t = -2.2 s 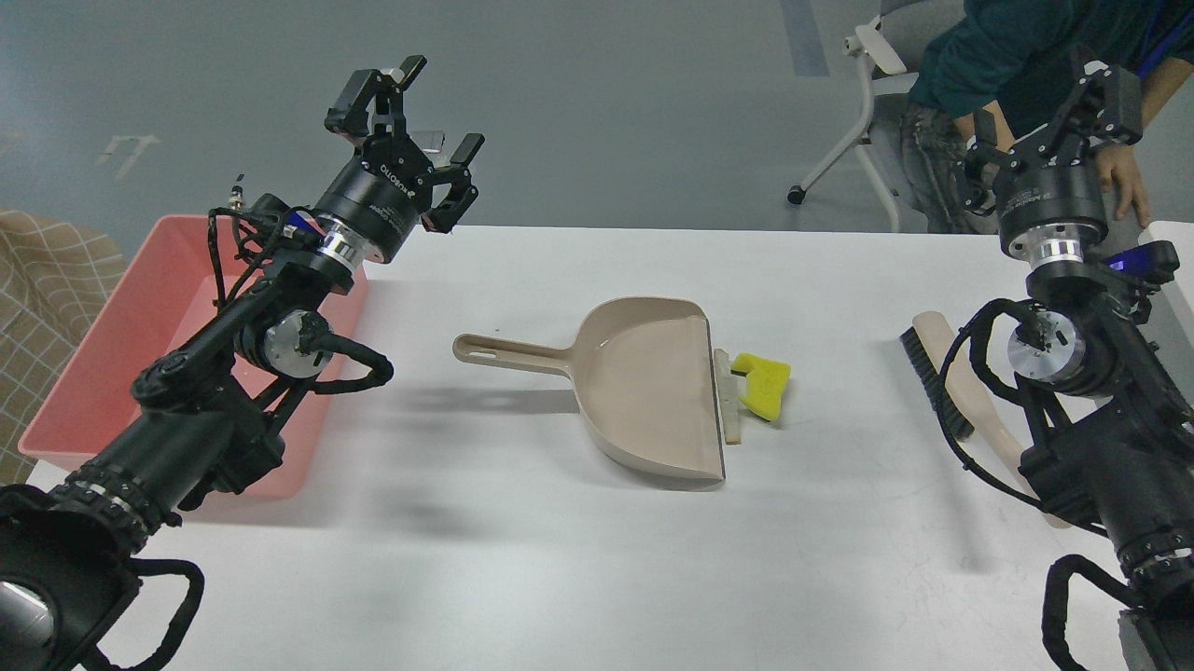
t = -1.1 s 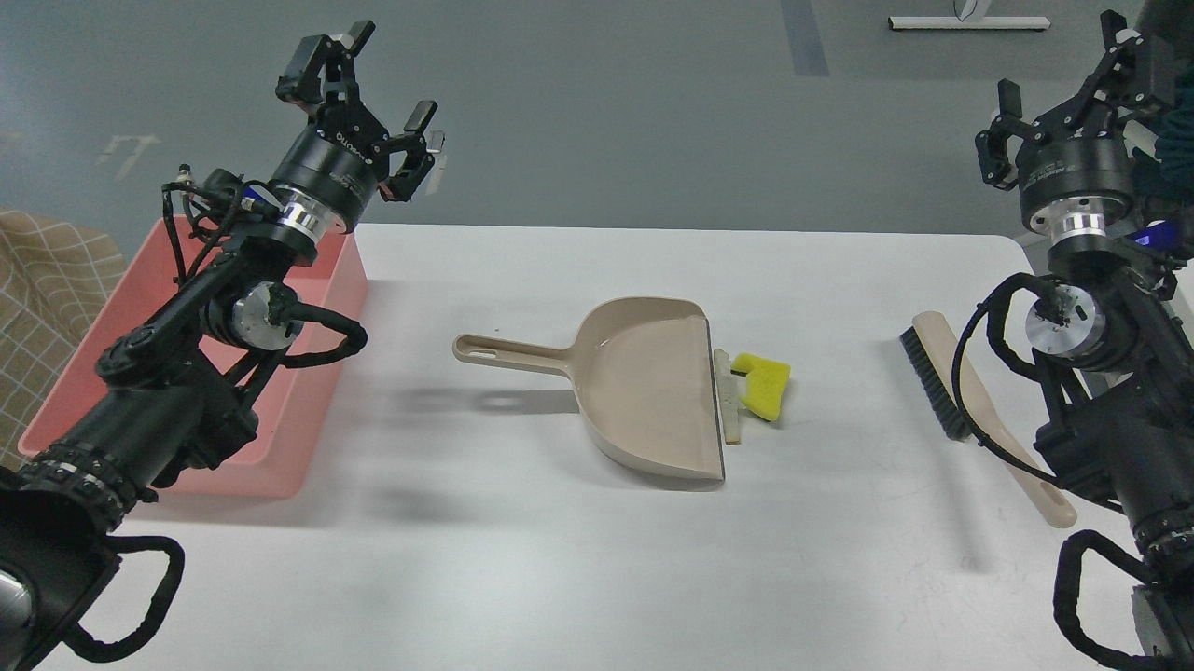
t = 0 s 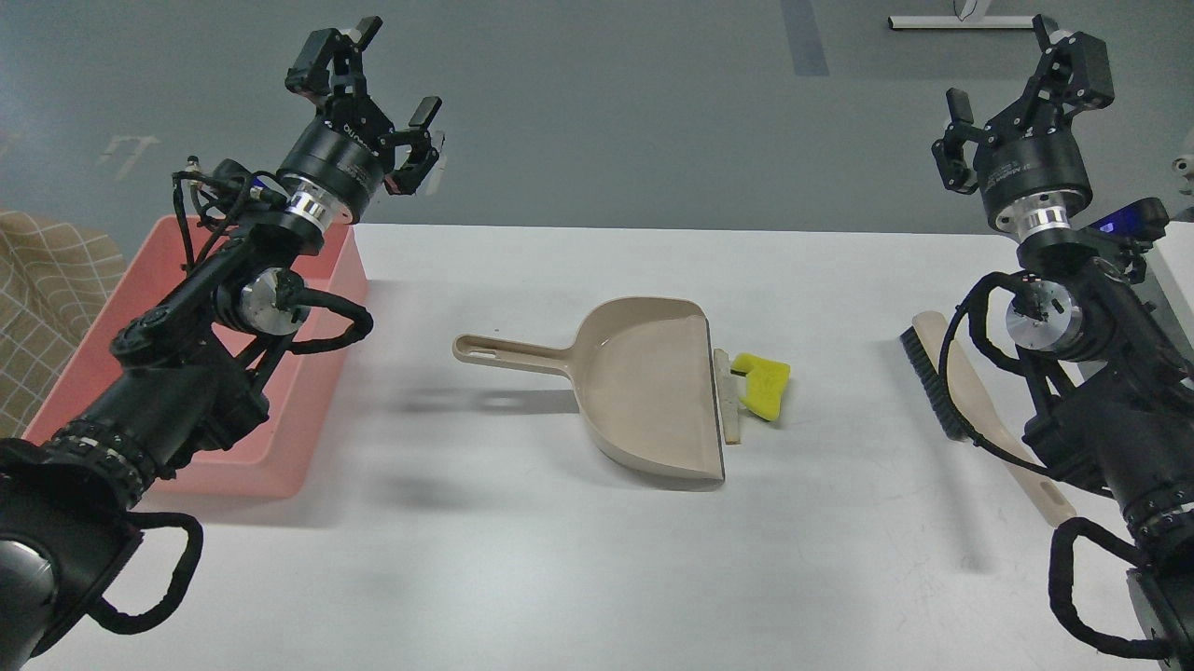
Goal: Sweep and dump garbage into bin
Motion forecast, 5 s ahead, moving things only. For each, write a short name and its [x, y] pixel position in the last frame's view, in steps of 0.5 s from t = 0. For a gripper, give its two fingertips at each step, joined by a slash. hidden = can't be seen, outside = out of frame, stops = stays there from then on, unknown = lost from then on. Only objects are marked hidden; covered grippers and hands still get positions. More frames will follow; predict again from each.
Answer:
robot's left gripper: [368, 24]/[425, 96] [384, 25]/[440, 98] [384, 42]/[420, 118] [385, 187]/[382, 233] [437, 324]/[422, 355] [440, 329]/[425, 366] [479, 333]/[461, 370] [495, 324]/[475, 361] [510, 315]/[488, 349] [511, 314]/[497, 334] [507, 325]/[507, 325]

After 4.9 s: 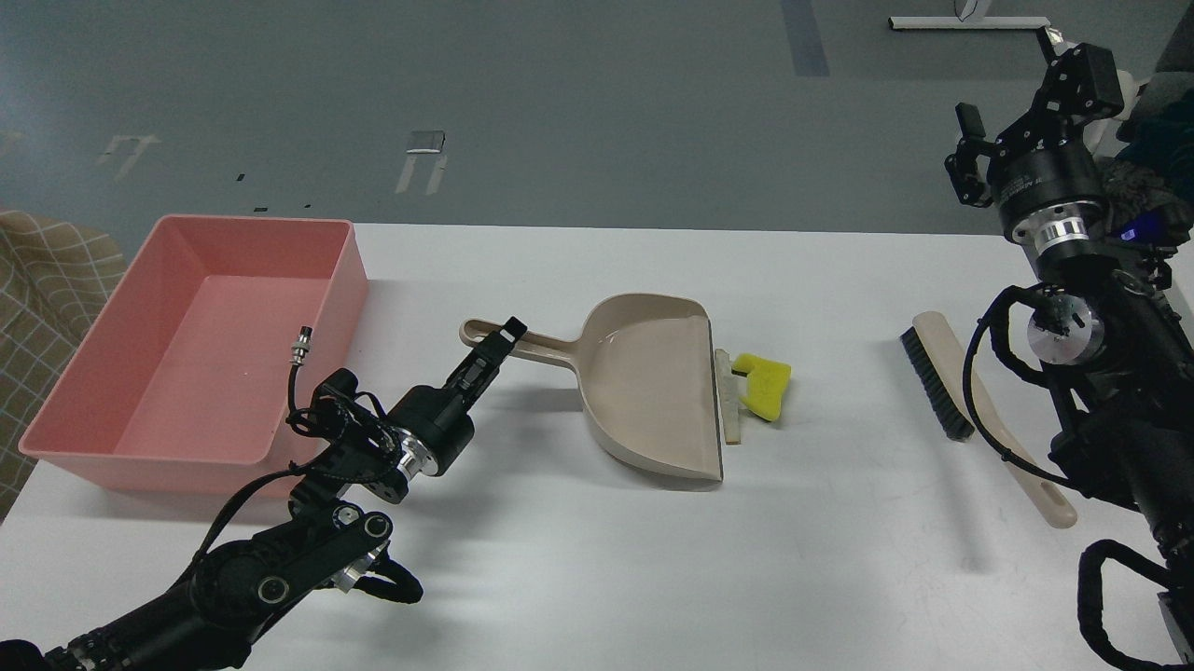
beige hand brush with black bristles: [972, 404] [972, 404] [972, 404] [972, 404] [972, 404] [972, 404] [972, 404] [972, 404] [963, 401] [961, 360] [851, 406]
robot's right gripper: [1046, 34]/[968, 103] [1037, 42]/[974, 115] [960, 219]/[989, 265] [992, 385]/[1055, 394] [1000, 407]/[1071, 399] [989, 436]/[1059, 430] [992, 455]/[1037, 451] [986, 461]/[1023, 458] [998, 456]/[998, 456] [996, 415]/[996, 415] [884, 464]/[884, 464]

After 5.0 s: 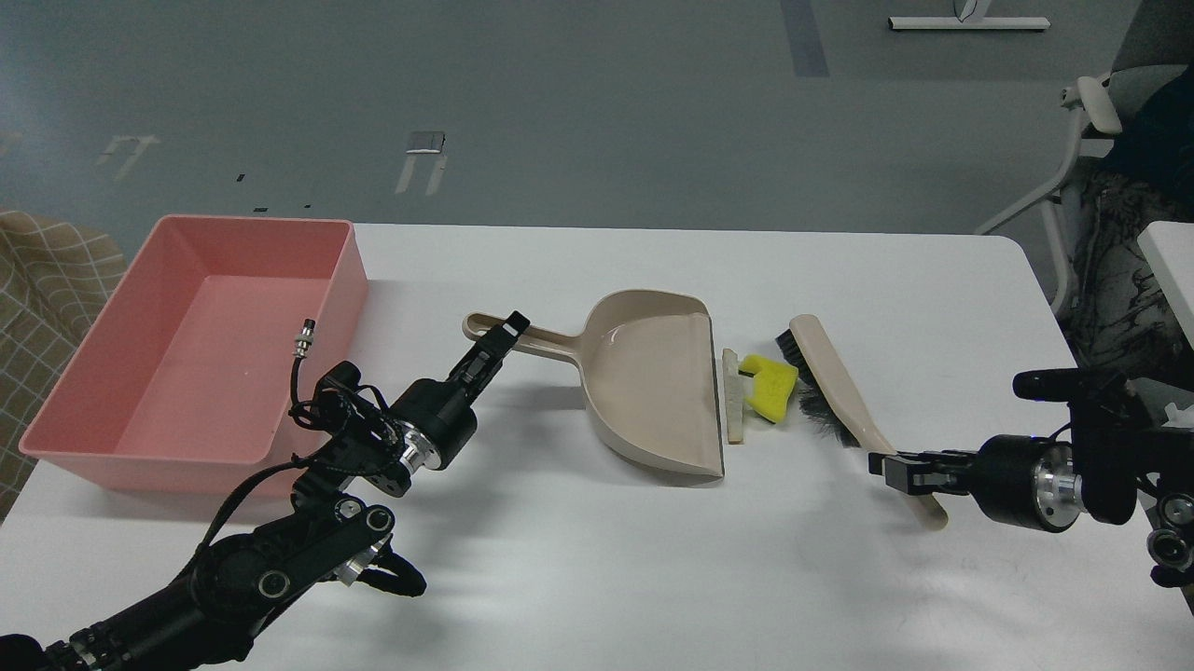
beige dustpan: [634, 375] [634, 375] [632, 360] [499, 296] [319, 234] [139, 172] [83, 208] [139, 97] [404, 120] [577, 253] [589, 303]
beige hand brush with black bristles: [849, 406] [733, 406] [847, 310] [912, 320] [912, 338] [912, 356] [906, 353] [904, 356] [903, 365] [902, 369] [899, 375]
yellow sponge piece: [769, 386] [661, 395] [681, 378] [542, 316] [357, 259] [171, 202] [250, 301] [280, 313] [280, 313] hidden hidden
triangular bread slice: [735, 395] [633, 410] [642, 391] [500, 329] [310, 269] [121, 209] [195, 321] [218, 347] [218, 347] hidden hidden
robot's left gripper: [510, 318]/[510, 318] [509, 320]/[509, 320] [501, 318]/[501, 318] [413, 248]/[413, 248] [133, 111]/[133, 111] outside outside outside [213, 6]/[213, 6] [464, 208]/[464, 208] [472, 290]/[472, 290]
robot's right gripper: [882, 464]/[882, 464] [772, 469]/[772, 469] [864, 368]/[864, 368] [993, 410]/[993, 410] [975, 416]/[975, 416] [938, 411]/[938, 411] [930, 408]/[930, 408] [929, 411]/[929, 411] [930, 421]/[930, 421] [929, 426]/[929, 426] [928, 433]/[928, 433]

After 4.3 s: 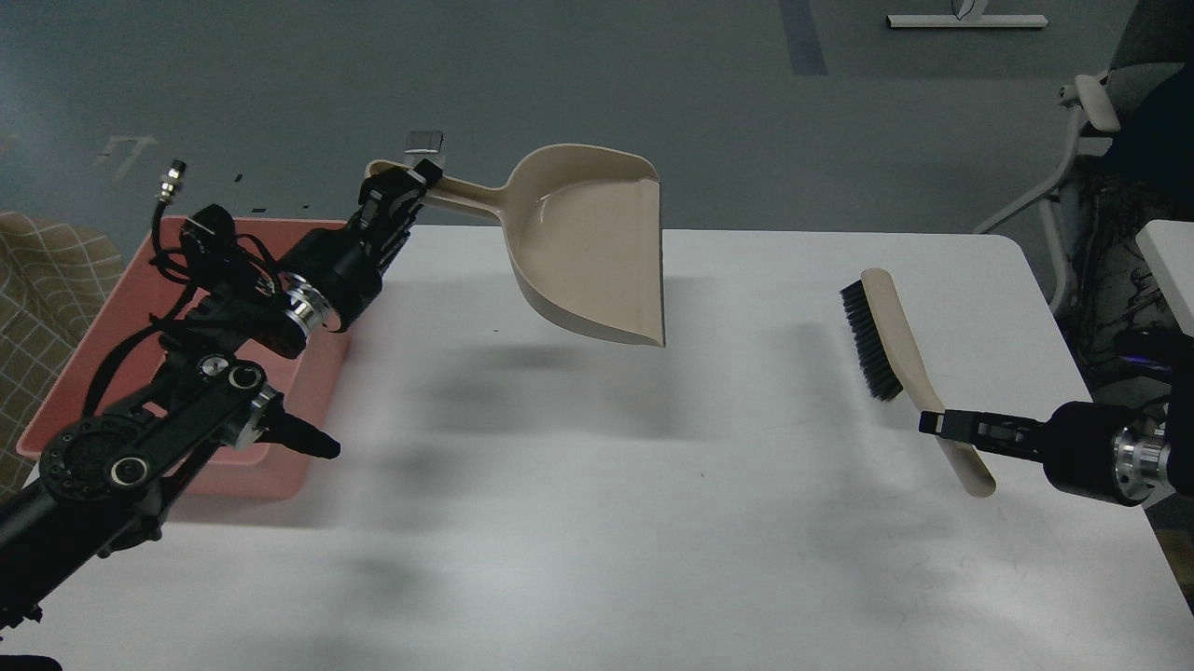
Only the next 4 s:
beige dustpan: [573, 237] [585, 287] [598, 337] [607, 368] stops
beige hand brush with black bristles: [903, 367] [900, 373] [897, 379] [893, 382] [892, 385] [897, 395] stops
robot's left gripper: [430, 176]/[430, 176] [470, 268]/[470, 268] [471, 296]/[468, 304] [486, 306]/[469, 349] [483, 359]/[465, 398] [473, 355]/[460, 393] [442, 349]/[427, 385] [330, 181]/[351, 240] outside
robot's right gripper: [928, 423]/[928, 423] [928, 432]/[928, 432] [925, 437]/[925, 437] [918, 438]/[918, 438] [913, 438]/[914, 439] [907, 442]/[937, 452] [928, 415]/[984, 437] [1073, 170]/[1107, 219] outside

